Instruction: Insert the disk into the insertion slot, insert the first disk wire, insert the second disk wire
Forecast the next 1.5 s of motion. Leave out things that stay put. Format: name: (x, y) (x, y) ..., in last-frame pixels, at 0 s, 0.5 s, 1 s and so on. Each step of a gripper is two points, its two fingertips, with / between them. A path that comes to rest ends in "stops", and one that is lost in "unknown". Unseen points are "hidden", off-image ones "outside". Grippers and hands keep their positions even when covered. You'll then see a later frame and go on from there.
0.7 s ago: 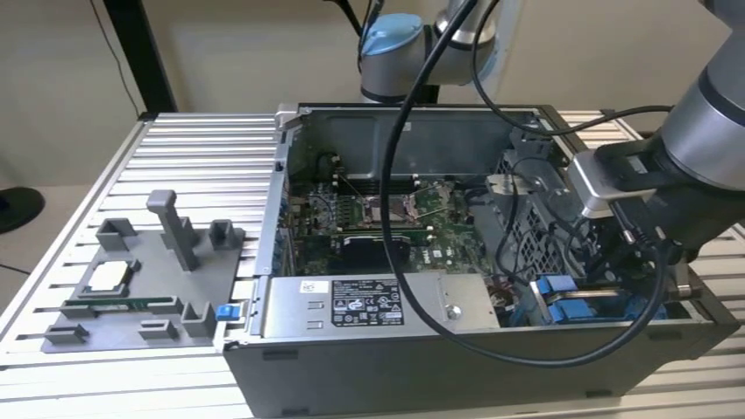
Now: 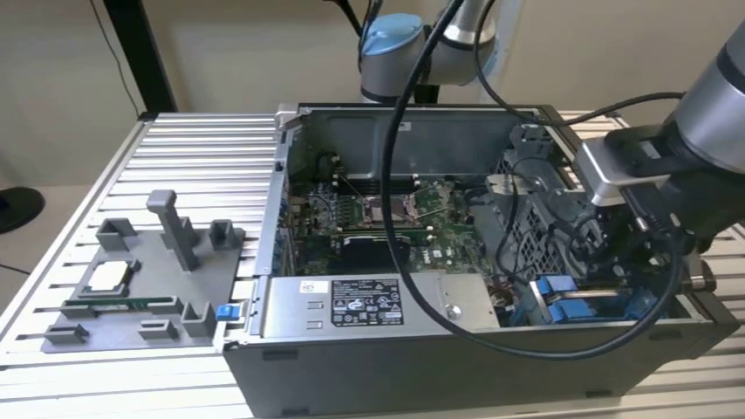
gripper: (588, 229)/(627, 305) (598, 213)/(639, 291) (605, 202)/(649, 280) (619, 245)/(619, 245)

